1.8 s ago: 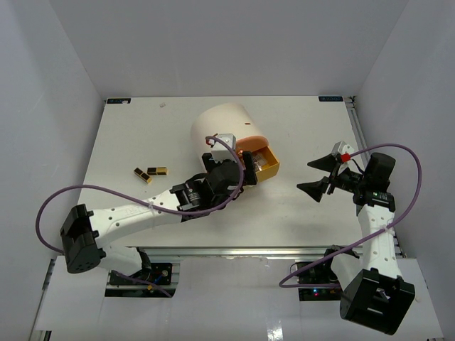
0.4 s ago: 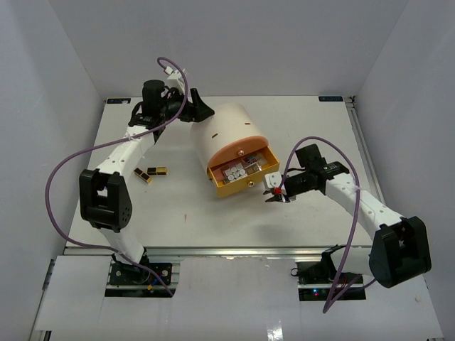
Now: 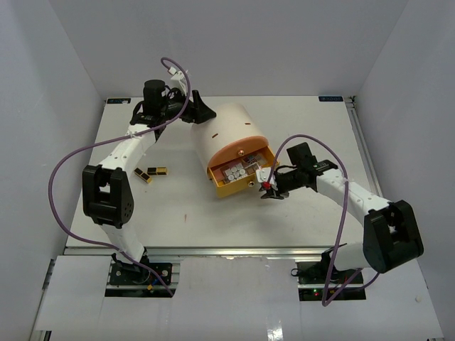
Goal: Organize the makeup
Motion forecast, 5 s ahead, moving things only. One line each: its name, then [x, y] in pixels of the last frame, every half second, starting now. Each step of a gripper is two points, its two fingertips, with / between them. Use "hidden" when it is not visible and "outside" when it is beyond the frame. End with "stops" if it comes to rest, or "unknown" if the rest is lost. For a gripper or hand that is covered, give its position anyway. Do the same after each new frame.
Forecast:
yellow drawer: [243, 171] [238, 165] [237, 163] [237, 163] [237, 163] [237, 163] [236, 163] [235, 162] [242, 166] stops
gray-green drawer: hidden [237, 174] [237, 174] [237, 174] [237, 174] [237, 174] [236, 173] [235, 172] [243, 176] [247, 179] [249, 181]
robot's left gripper: [205, 111]/[216, 114] [207, 113]/[217, 118] [203, 112]/[216, 116] [177, 93]/[197, 94] [175, 111]/[195, 114] [180, 115]/[199, 119] [179, 113]/[199, 118] [177, 135]/[197, 142] [189, 152]/[209, 161] [201, 164]/[221, 174] [203, 159]/[226, 168]
robot's right gripper: [260, 197]/[259, 191] [242, 176]/[243, 165] [243, 176]/[247, 162] [249, 192]/[257, 179] [240, 191]/[250, 186] [235, 179]/[244, 180] [237, 174]/[243, 176] [236, 172]/[238, 173] [245, 179]/[247, 180] [253, 190]/[255, 191] [253, 197]/[259, 198]

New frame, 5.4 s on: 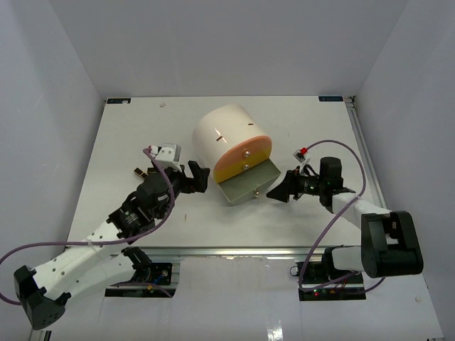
robot's left gripper: [184, 165]/[208, 168] [154, 181]/[172, 167] [156, 177]/[171, 161] [154, 180]/[166, 164] [156, 176]/[164, 164] [157, 173]/[160, 168] [169, 162]/[173, 159] [243, 192]/[248, 196] [248, 182]/[253, 186] [239, 174]/[248, 184] [237, 172]/[253, 186]
robot's right gripper: [267, 194]/[275, 189] [301, 186]/[307, 177] [306, 177]/[320, 162] [301, 183]/[315, 164] [298, 188]/[310, 169] stops

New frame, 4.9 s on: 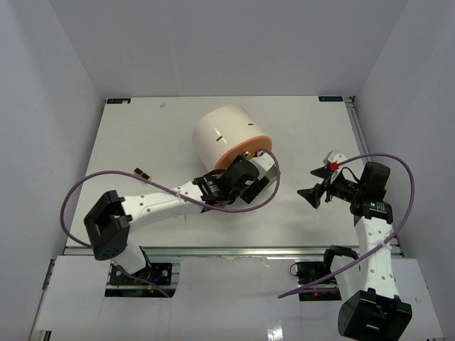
black and gold lipstick: [143, 175] hidden hidden [143, 175] [144, 175] [158, 171] [204, 171] hidden hidden hidden [251, 186]
robot's left gripper: [239, 173]/[254, 187] [175, 164]/[196, 165] [144, 182]/[159, 171] [137, 180]/[151, 169] [141, 177]/[145, 174] [153, 169]/[158, 166] [209, 180]/[213, 182] [251, 181]/[255, 186] [244, 179]/[250, 185] [246, 171]/[263, 190] [200, 116]/[222, 124]
robot's right gripper: [297, 190]/[311, 172] [293, 193]/[304, 174] [292, 194]/[304, 175] [292, 194]/[304, 175] [293, 194]/[304, 175] [293, 194]/[305, 175] [294, 193]/[306, 175] [297, 191]/[310, 174] [297, 191]/[310, 174] [296, 194]/[308, 175] [281, 209]/[279, 197]

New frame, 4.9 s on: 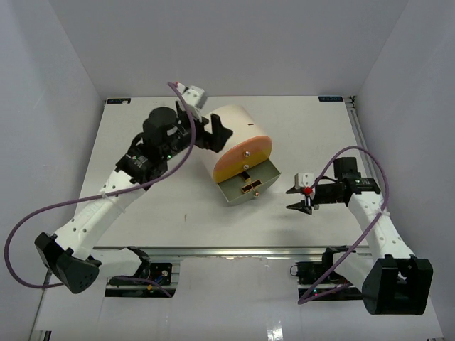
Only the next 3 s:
gray-green drawer: [250, 182] [250, 182] [248, 179] [243, 173] stops
robot's left gripper: [210, 120]/[232, 131] [196, 121]/[212, 123] [205, 120]/[217, 125] [205, 121]/[217, 125] [183, 102]/[200, 103] [163, 139]/[183, 149] [165, 166]/[184, 178]
robot's right gripper: [285, 206]/[285, 193] [269, 208]/[268, 205] [258, 190]/[257, 185] [250, 183]/[252, 169] [271, 176]/[281, 153] [299, 172]/[321, 160] [314, 173]/[340, 169]

